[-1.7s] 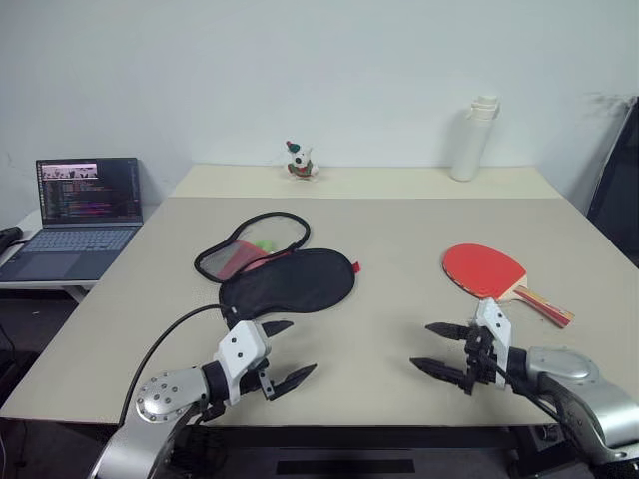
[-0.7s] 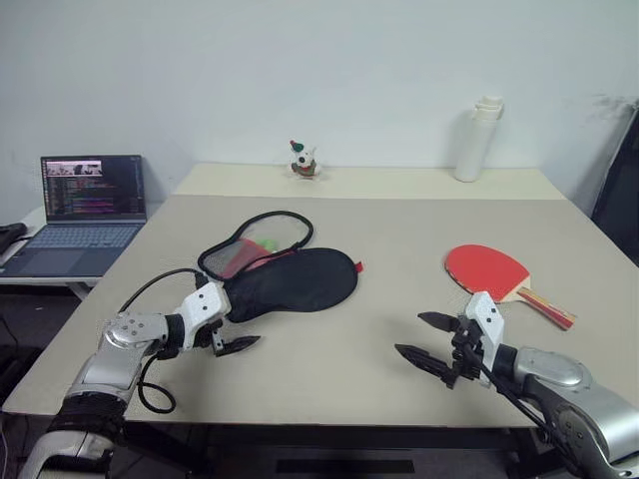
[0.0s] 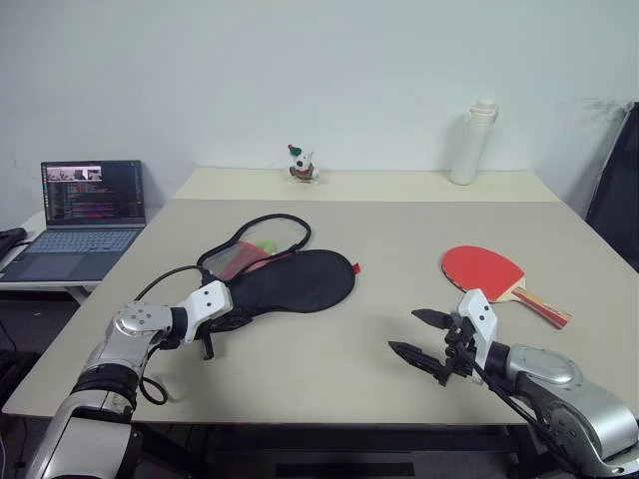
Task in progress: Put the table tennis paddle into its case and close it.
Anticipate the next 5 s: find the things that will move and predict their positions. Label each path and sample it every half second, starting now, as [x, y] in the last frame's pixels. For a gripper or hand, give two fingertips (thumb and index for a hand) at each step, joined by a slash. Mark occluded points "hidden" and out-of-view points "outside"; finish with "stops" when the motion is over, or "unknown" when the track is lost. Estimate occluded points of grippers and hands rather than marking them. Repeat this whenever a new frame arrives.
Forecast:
black and red paddle case: [275, 267] [311, 271] [347, 275] [361, 276] [361, 276] [358, 276] [354, 275] [348, 275] [351, 279] [361, 286] [371, 288]
green ring zipper pull: [267, 249] [293, 250] [320, 252] [330, 252] [330, 252] [328, 252] [325, 252] [320, 252] [319, 254] [321, 257] [326, 259]
left gripper: [246, 311]/[253, 319] [295, 316]/[305, 326] [345, 321]/[357, 333] [336, 310]/[353, 333] [281, 293]/[296, 314] [283, 293]/[298, 314] [286, 292]/[301, 314] [288, 294]/[303, 316] [292, 299]/[306, 322] [296, 303]/[310, 327] [301, 308]/[315, 333]
right gripper: [411, 312]/[388, 342] [427, 310]/[403, 339] [442, 308]/[418, 336] [436, 310]/[409, 331] [403, 317]/[375, 327] [390, 314]/[365, 322] [377, 310]/[355, 317] [361, 312]/[346, 317] [367, 320]/[361, 325] [403, 319]/[398, 325] [440, 303]/[435, 308]

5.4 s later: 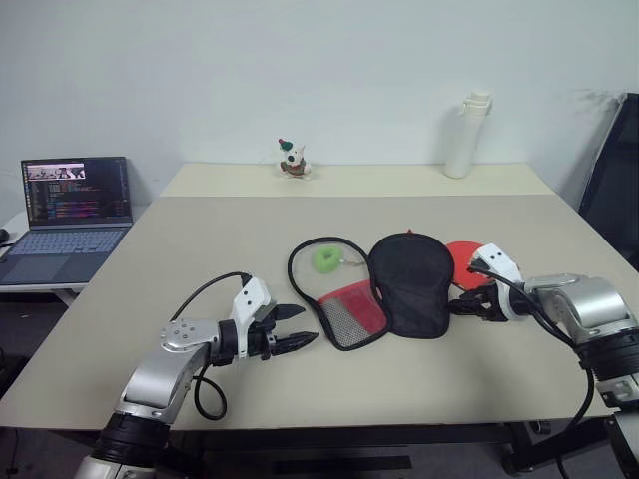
red table tennis paddle: [489, 275] [489, 275] [492, 275] [488, 273] [495, 279] [505, 291] [506, 295] [498, 293] [495, 291] [462, 264] [405, 257]
left gripper: [306, 309]/[319, 334] [321, 299]/[332, 327] [326, 300]/[336, 327] [323, 300]/[334, 327] [324, 301]/[335, 329] [326, 303]/[337, 331] [327, 304]/[337, 333] [327, 307]/[337, 335] [326, 307]/[336, 335] [321, 307]/[331, 335] [315, 306]/[326, 334]
right gripper: [457, 297]/[443, 306] [534, 283]/[519, 287] [523, 292]/[509, 298] [516, 293]/[506, 298] [518, 304]/[508, 308] [524, 321]/[514, 325] [526, 325]/[512, 328] [520, 319]/[500, 322] [511, 315]/[498, 319] [470, 291]/[458, 293] [414, 284]/[402, 286]
human hand on the left: outside outside [3, 346]/[27, 395] [3, 374]/[19, 423] outside outside outside outside outside outside outside

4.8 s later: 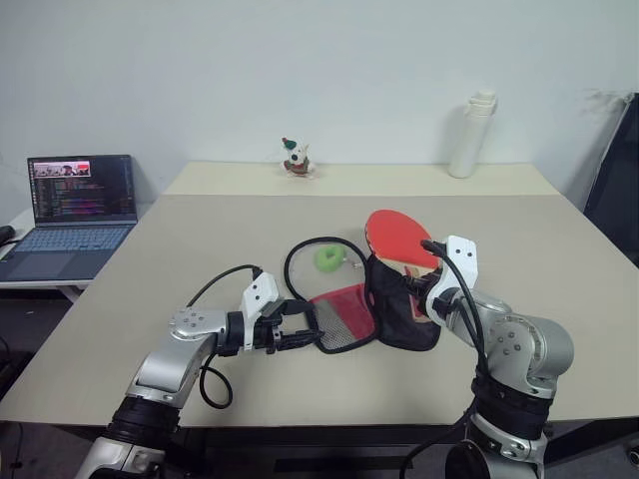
red table tennis paddle: [405, 250] [403, 267] [402, 272] [400, 276] [405, 278] [407, 280] [405, 279] [408, 280] [416, 281] stops
black and red paddle case: [367, 293] [361, 293] [363, 294] [364, 294] [366, 294] [366, 295] [366, 295] [369, 295] [386, 291] [415, 287] [415, 289]
left gripper: [315, 305]/[326, 333] [315, 306]/[326, 334] [312, 307]/[323, 335] [309, 307]/[321, 335] [310, 307]/[321, 335] [310, 307]/[322, 334] [299, 302]/[310, 324] [287, 293]/[290, 297] [341, 280]/[344, 285] [403, 252]/[406, 257] [365, 264]/[368, 268]
right gripper: [415, 278]/[403, 280] [411, 292]/[400, 294] [411, 296]/[400, 299] [411, 300]/[399, 303] [416, 305]/[404, 308] [419, 305]/[402, 309] [423, 293]/[387, 304] [431, 276]/[400, 299] [454, 282]/[422, 306] [506, 275]/[470, 292] [478, 289]/[446, 300]

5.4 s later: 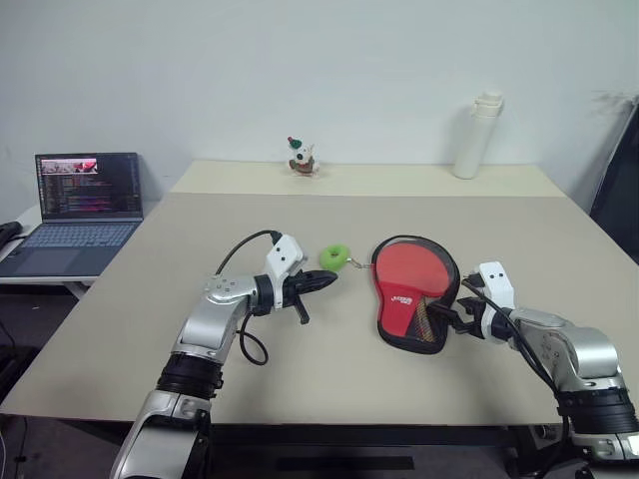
red table tennis paddle: [413, 280] [401, 279] [373, 284] [355, 302] [352, 325] stops
black and red paddle case: [414, 291] [402, 290] [376, 294] [358, 312] [354, 339] stops
green ring zipper pull: [334, 257] [323, 259] [311, 260] [306, 266] [308, 274] [310, 274] [309, 274] [310, 274] [311, 273] [310, 274] [309, 260]
left gripper: [334, 273]/[338, 276] [328, 275]/[332, 279] [310, 313]/[314, 317] [298, 344]/[302, 349] [296, 356]/[300, 361] [291, 351]/[295, 356] [293, 310]/[299, 319] [291, 270]/[309, 285] [299, 265]/[316, 279] [307, 274]/[314, 282] [307, 260]/[312, 266]
right gripper: [456, 300]/[427, 306] [430, 300]/[414, 305] [392, 307]/[384, 312] [376, 326]/[369, 331] [377, 350]/[370, 356] [401, 347]/[382, 352] [376, 315]/[350, 327] [361, 304]/[332, 321] [365, 306]/[335, 322] [354, 308]/[325, 323] [351, 312]/[324, 329]

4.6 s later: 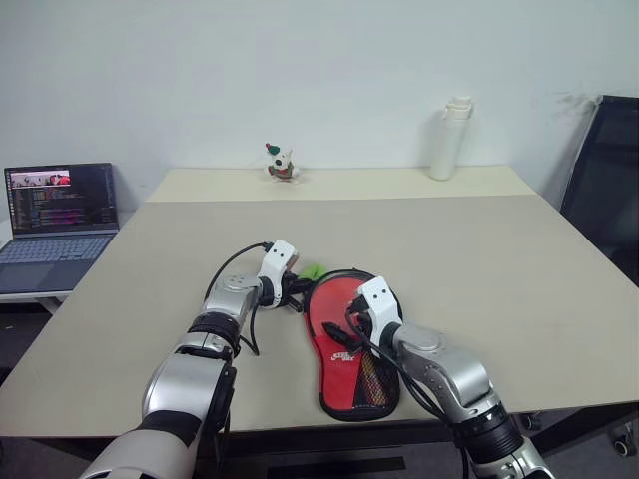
red table tennis paddle: [352, 325] [352, 325] [356, 328] [362, 331] stops
black and red paddle case: [354, 341] [354, 341] [358, 342] [364, 344] stops
green ring zipper pull: [310, 274] [309, 256] hidden [415, 267] [419, 272] [423, 277] [424, 280] [424, 280] [429, 281] [435, 286] [450, 296]
left gripper: [308, 275]/[313, 282] [307, 256]/[312, 262] [349, 251]/[353, 257] [399, 265]/[403, 271] [412, 262]/[420, 273] [416, 255]/[427, 272] [398, 250]/[412, 267] [369, 275]/[381, 297] [367, 285]/[378, 310] [372, 289]/[382, 315] [378, 293]/[387, 320]
right gripper: [349, 308]/[321, 324] [352, 313]/[325, 330] [358, 328]/[329, 346] [362, 335]/[334, 353] [362, 335]/[334, 354] [362, 335]/[333, 354] [383, 317]/[354, 333] [433, 273]/[402, 283] [446, 264]/[421, 271] [443, 276]/[429, 285] [450, 294]/[447, 304]

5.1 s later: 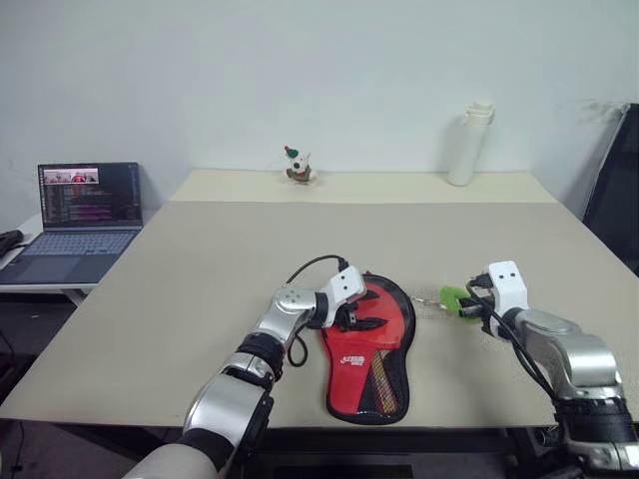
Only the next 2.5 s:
green ring zipper pull: [459, 303] [448, 389] [426, 453] [408, 454] [415, 453] [403, 451]
left gripper: [379, 295]/[388, 321] [385, 299]/[394, 325] [389, 301]/[398, 327] [390, 301]/[399, 327] [390, 300]/[399, 326] [318, 284]/[329, 308]
right gripper: [460, 301]/[458, 312] [456, 382]/[447, 388] [444, 457]/[436, 466] [427, 458]/[418, 468] [419, 409]/[413, 428] [427, 291]/[418, 301]

